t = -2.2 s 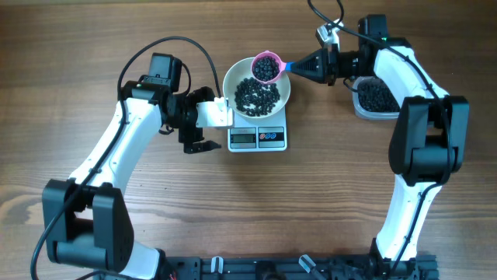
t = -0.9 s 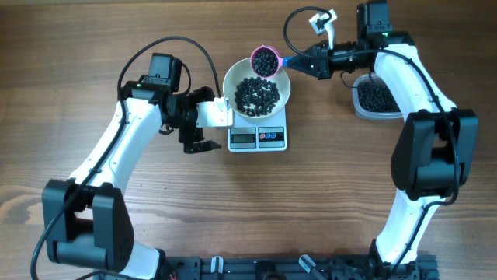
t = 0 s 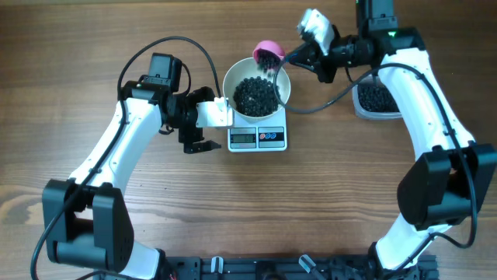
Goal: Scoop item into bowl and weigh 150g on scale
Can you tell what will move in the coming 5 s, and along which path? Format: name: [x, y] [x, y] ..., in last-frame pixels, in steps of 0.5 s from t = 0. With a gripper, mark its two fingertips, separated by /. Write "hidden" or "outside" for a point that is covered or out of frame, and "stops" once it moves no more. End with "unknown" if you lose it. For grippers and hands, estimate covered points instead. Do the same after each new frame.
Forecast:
pink scoop with blue handle: [279, 56] [278, 48] [295, 38] [349, 54] [389, 78] [407, 88] [412, 90] [400, 90] [382, 93] [391, 92] [399, 92]
robot's right gripper: [290, 60]/[290, 59] [290, 47]/[290, 46] [296, 39]/[296, 39] [368, 61]/[368, 61] [394, 81]/[395, 81] [406, 89]/[406, 89] [411, 84]/[412, 84] [392, 89]/[392, 89] [374, 98]/[375, 98] [395, 89]/[395, 89] [408, 95]/[408, 95]

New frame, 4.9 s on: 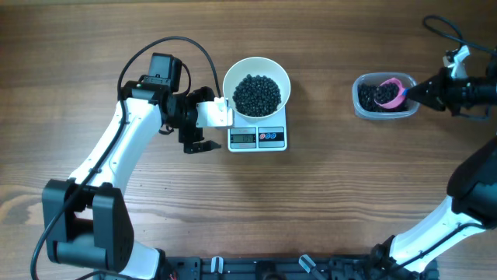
pink scoop with blue handle: [400, 93] [396, 89] [361, 64] [327, 39] [296, 56] [272, 64] [274, 38] [282, 21] [308, 31] [342, 60] [377, 88]
robot's right gripper: [408, 94]/[408, 94] [406, 90]/[406, 90] [404, 64]/[404, 64] [336, 44]/[337, 45] [288, 61]/[288, 61] [278, 60]/[278, 60] [285, 35]/[285, 34] [287, 30]/[287, 29] [343, 32]/[344, 32] [403, 66]/[404, 66] [387, 97]/[388, 97]

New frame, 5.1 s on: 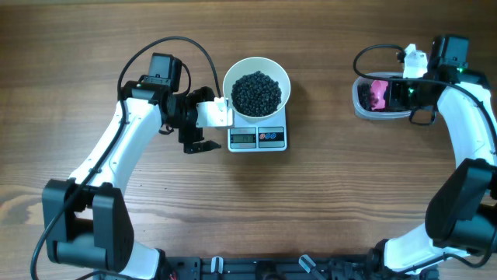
pink scoop with blue handle: [384, 94] [391, 90] [390, 81] [359, 67] [312, 57] [278, 59] [276, 58] [276, 58] [276, 58] [274, 65] [271, 78]
robot's right gripper: [386, 97]/[386, 97] [394, 91]/[394, 91] [389, 82]/[390, 82] [365, 69]/[365, 69] [326, 36]/[326, 36] [287, 63]/[287, 63] [287, 63]/[288, 63] [287, 62]/[287, 61] [287, 62]/[287, 61] [281, 70]/[281, 69] [279, 79]/[279, 79]

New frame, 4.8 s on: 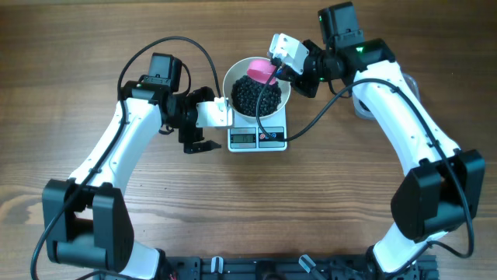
pink scoop with blue handle: [271, 74] [272, 85] [270, 84] [269, 77] [272, 69] [274, 61] [274, 57] [273, 57] [302, 61] [351, 68] [400, 74]
robot's right gripper: [279, 75]/[279, 75] [278, 85]/[278, 85] [277, 88]/[277, 87] [276, 77]/[276, 77] [282, 70]/[282, 70] [283, 60]/[283, 60] [283, 60]/[283, 60] [281, 61]/[281, 60] [296, 47]/[296, 47] [401, 31]/[401, 31] [427, 77]/[427, 77]

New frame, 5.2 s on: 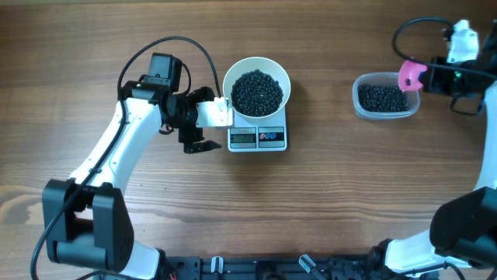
pink scoop with blue handle: [420, 77] [408, 79] [396, 82] [399, 87] [405, 94] [408, 97] stops
robot's right gripper: [420, 78]/[421, 78] [407, 79]/[411, 78] [391, 83]/[401, 80] [392, 84]/[422, 84] [405, 85]/[443, 84] [414, 61]/[453, 63] [404, 73]/[440, 80] [408, 64]/[445, 70] stops

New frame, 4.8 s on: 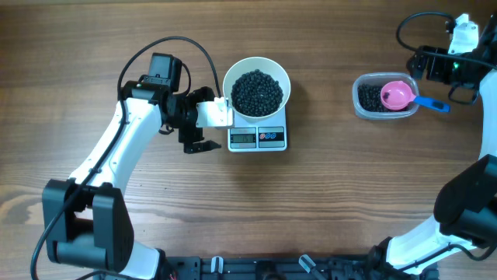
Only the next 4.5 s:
robot's right gripper: [408, 64]/[445, 70] [408, 64]/[445, 70] [408, 64]/[445, 70] [412, 55]/[450, 60] [495, 71]/outside [440, 104]/[455, 125] [437, 94]/[451, 116] [423, 96]/[431, 107] [423, 105]/[425, 109] [421, 109]/[422, 110]

